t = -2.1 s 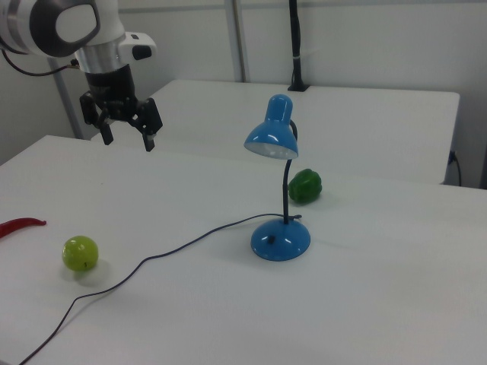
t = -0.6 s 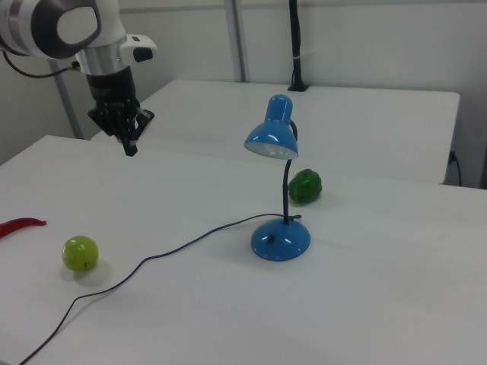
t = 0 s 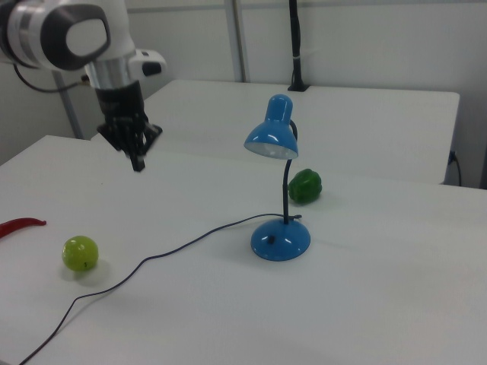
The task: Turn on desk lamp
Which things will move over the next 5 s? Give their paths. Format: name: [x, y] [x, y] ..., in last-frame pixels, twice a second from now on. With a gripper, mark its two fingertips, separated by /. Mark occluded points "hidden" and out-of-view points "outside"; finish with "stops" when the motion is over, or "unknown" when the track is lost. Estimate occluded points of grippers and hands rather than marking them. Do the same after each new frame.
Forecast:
gripper: [141, 169]/[140, 169] [170, 215]/[170, 214] [216, 239]/[216, 239] [248, 240]/[247, 240] [269, 242]/[269, 242] [274, 245]/[273, 245] [267, 237]/[267, 237] [270, 234]/[270, 234] stops

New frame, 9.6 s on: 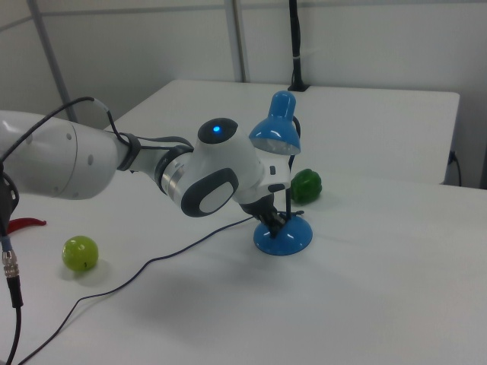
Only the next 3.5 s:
gripper: [276, 231]/[275, 231] [277, 230]/[276, 230] [278, 231]/[277, 230] [278, 229]/[278, 229] [258, 232]/[257, 232] [228, 237]/[210, 227] [190, 207]/[155, 188] [144, 164]/[114, 144]

